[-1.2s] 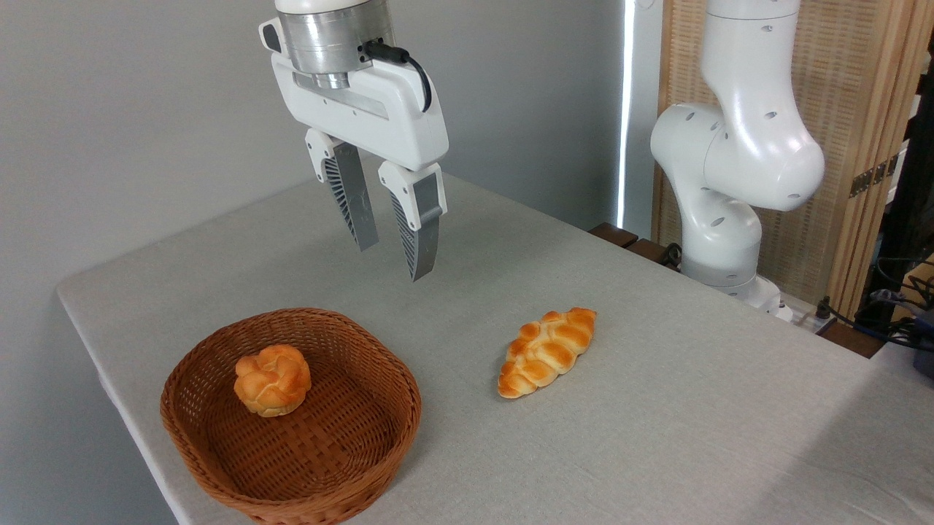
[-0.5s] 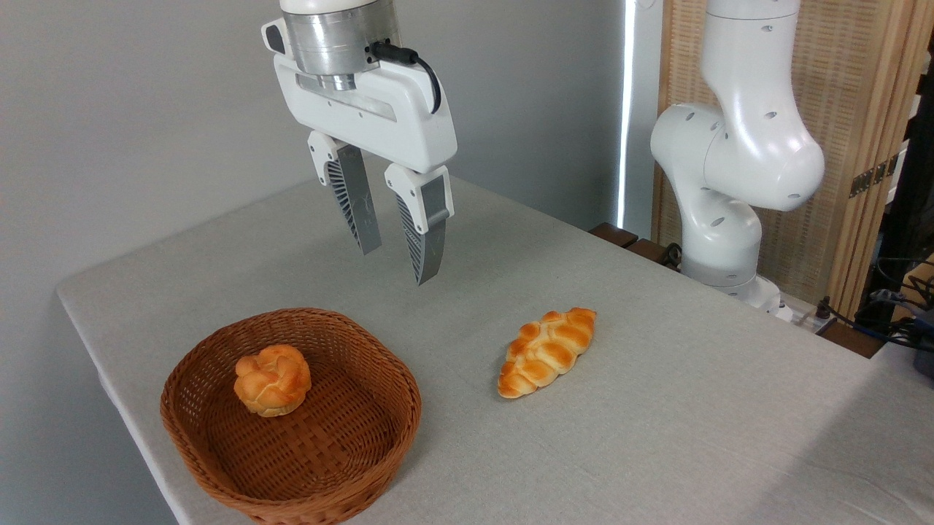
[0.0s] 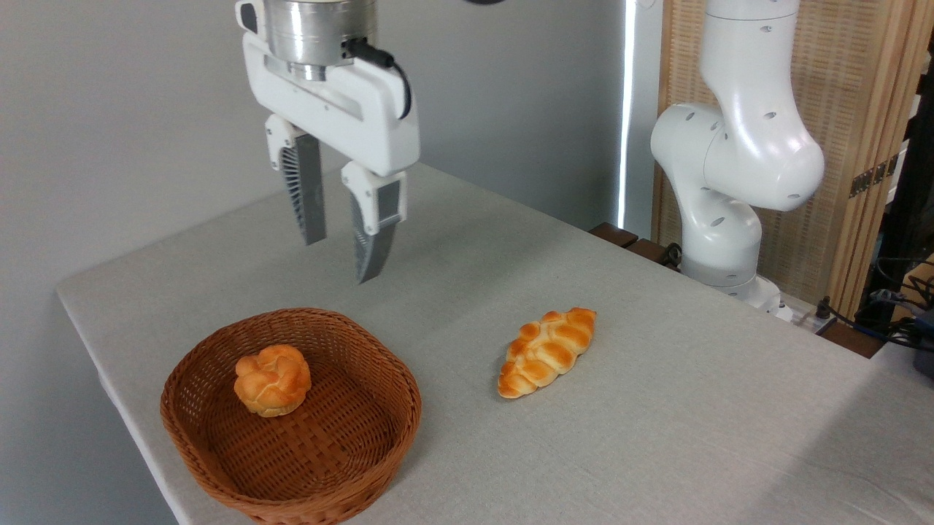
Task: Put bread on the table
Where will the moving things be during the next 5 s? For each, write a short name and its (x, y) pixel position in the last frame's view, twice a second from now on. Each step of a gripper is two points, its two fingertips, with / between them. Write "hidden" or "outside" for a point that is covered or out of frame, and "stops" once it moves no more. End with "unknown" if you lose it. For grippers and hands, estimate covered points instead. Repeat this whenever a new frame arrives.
robot gripper: (314, 242)/(368, 280) (247, 262)/(295, 309) (233, 295)/(270, 342) (262, 321)/(287, 367) (270, 334)/(291, 379) (276, 343)/(293, 387) (275, 347)/(292, 390) (272, 351)/(289, 395) (269, 354)/(285, 397) stops

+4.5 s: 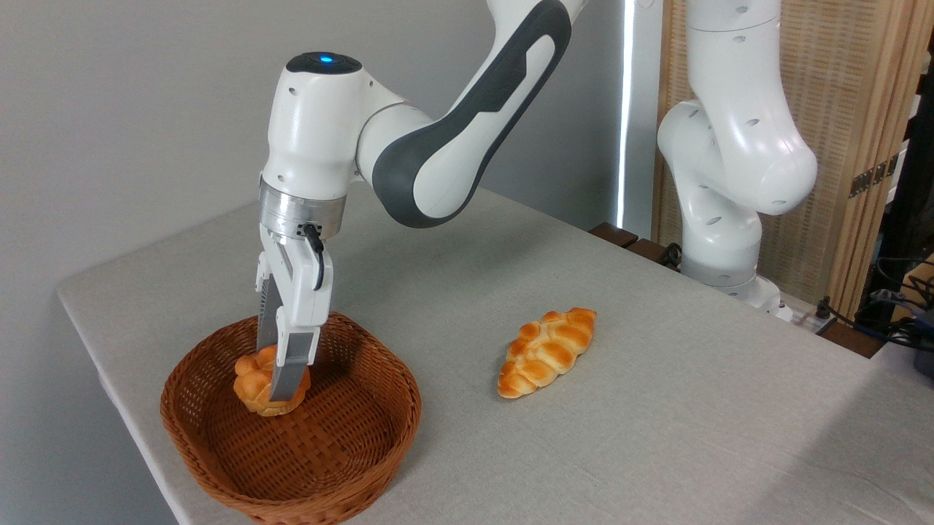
round knotted bread roll: (273, 381) (272, 381) (272, 382) (286, 365) (309, 336) (337, 312) (382, 306) (427, 300) stops
robot gripper: (266, 357)/(282, 400) (267, 360)/(280, 396) (268, 363)/(279, 392) (282, 346)/(294, 372) (305, 314)/(320, 340) (331, 287)/(349, 314) (376, 280)/(394, 306) (420, 273)/(439, 299) (424, 262)/(445, 296) (391, 242)/(428, 283) (351, 231)/(403, 271)

